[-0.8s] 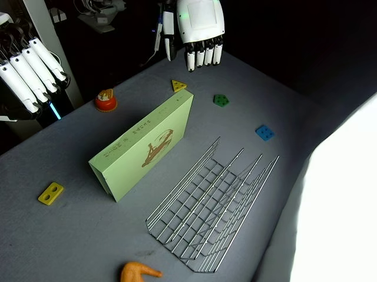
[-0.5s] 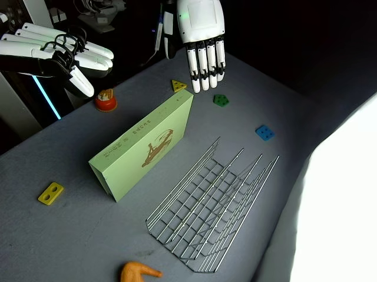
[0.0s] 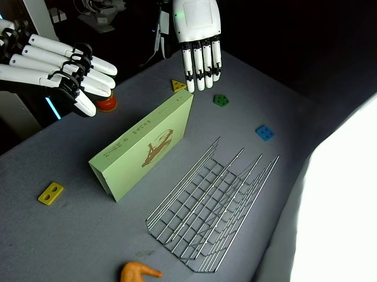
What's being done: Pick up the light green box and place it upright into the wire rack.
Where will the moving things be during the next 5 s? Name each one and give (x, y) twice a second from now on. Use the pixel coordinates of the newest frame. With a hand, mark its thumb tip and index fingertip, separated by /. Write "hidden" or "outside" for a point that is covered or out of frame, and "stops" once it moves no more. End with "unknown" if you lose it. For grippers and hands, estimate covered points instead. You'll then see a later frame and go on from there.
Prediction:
light green box: (143, 143) (143, 143) (143, 143) (143, 143) (143, 143) (143, 143) (139, 142) (135, 141) (141, 132) (154, 120) (167, 127)
left white robot hand: (59, 76)/(116, 72) (88, 79)/(157, 65) (111, 91)/(176, 86) (130, 103)/(191, 108) (129, 113)/(190, 119) (128, 117)/(190, 124) (131, 118)/(175, 129) (134, 118)/(161, 132) (138, 104)/(170, 119) (150, 88)/(186, 104) (164, 94)/(201, 109)

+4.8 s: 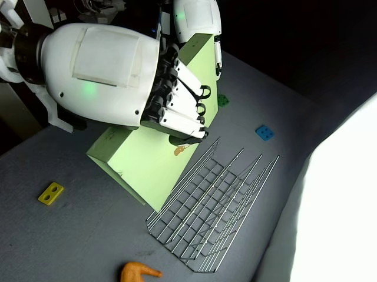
light green box: (162, 122) (174, 135) (185, 147) (188, 152) (190, 154) (189, 161) (189, 170) (189, 175) (186, 178) (186, 182) (191, 186)
left white robot hand: (159, 87)/(196, 103) (172, 104)/(209, 118) (186, 120)/(221, 133) (190, 126)/(224, 139) (191, 129)/(224, 142) (191, 136)/(224, 149) (189, 147)/(221, 161) (189, 153)/(220, 166) (186, 156)/(217, 170) (180, 157)/(219, 173) (166, 149)/(247, 176)

